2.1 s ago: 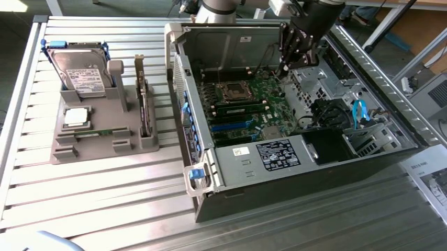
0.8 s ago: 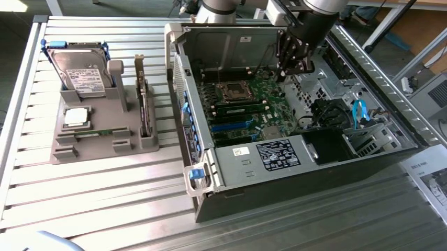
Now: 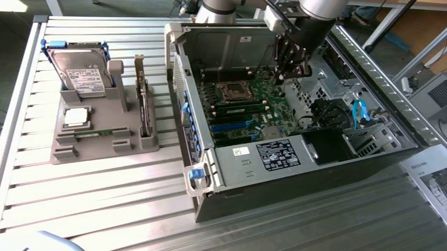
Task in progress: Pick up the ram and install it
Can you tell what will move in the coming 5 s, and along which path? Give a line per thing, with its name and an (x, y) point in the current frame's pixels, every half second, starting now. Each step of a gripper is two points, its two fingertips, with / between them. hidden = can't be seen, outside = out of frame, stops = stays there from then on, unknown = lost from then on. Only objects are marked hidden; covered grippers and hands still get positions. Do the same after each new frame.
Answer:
black robot gripper: (273, 84)/(275, 86) (272, 86)/(274, 88) (271, 88)/(274, 91) (271, 91)/(273, 93) (269, 93)/(272, 95) (268, 95)/(270, 97) (266, 100)/(268, 102) stops

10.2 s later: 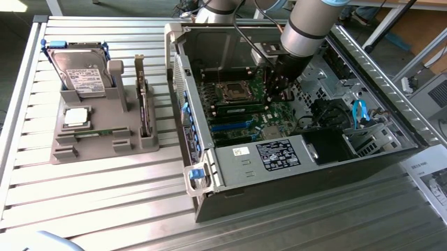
black robot gripper: (263, 103)/(265, 105) (264, 102)/(265, 104) (264, 101)/(266, 104) (265, 101)/(266, 103) (265, 100)/(266, 102) (265, 99)/(267, 101) (265, 99)/(267, 101) (262, 99)/(264, 101) (258, 99)/(260, 101) (254, 99)/(256, 101) (250, 99)/(252, 101)

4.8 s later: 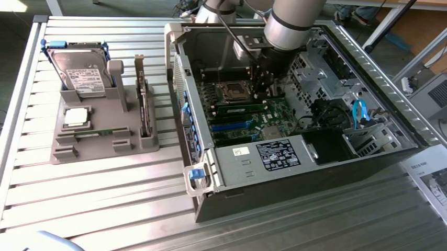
black robot gripper: (252, 99)/(254, 101) (248, 99)/(250, 101) (245, 99)/(246, 101) (240, 100)/(242, 102) (239, 100)/(241, 102) (238, 100)/(240, 103) (237, 100)/(239, 103) stops

